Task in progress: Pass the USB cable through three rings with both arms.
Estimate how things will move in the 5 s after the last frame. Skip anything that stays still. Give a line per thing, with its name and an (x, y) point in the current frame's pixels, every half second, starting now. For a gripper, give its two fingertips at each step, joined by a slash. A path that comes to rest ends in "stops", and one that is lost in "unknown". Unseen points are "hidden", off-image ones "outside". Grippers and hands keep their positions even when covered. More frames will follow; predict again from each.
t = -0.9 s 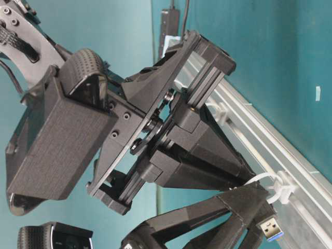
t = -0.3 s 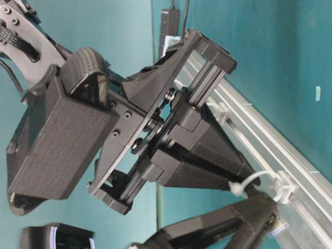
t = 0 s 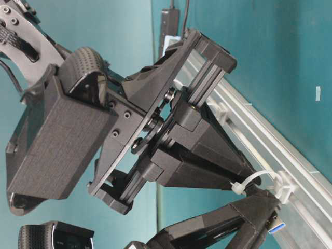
black USB cable: (209, 127) (209, 127) (210, 129) (211, 131) (211, 132) (209, 131) (208, 131) (212, 131) (220, 131) stops
left gripper: (254, 189)/(260, 182) (254, 187)/(261, 180) (240, 191)/(259, 172) (226, 195)/(258, 163) (212, 195)/(252, 156) (201, 177)/(239, 141) (194, 168)/(231, 134) (181, 175)/(209, 150) (157, 196)/(164, 189) (66, 185)/(76, 173) (26, 121)/(39, 116)
right gripper: (277, 201)/(268, 193) (277, 200)/(267, 192) (282, 216)/(272, 206) (288, 231)/(277, 220) (294, 245)/(283, 233) outside outside outside outside outside outside

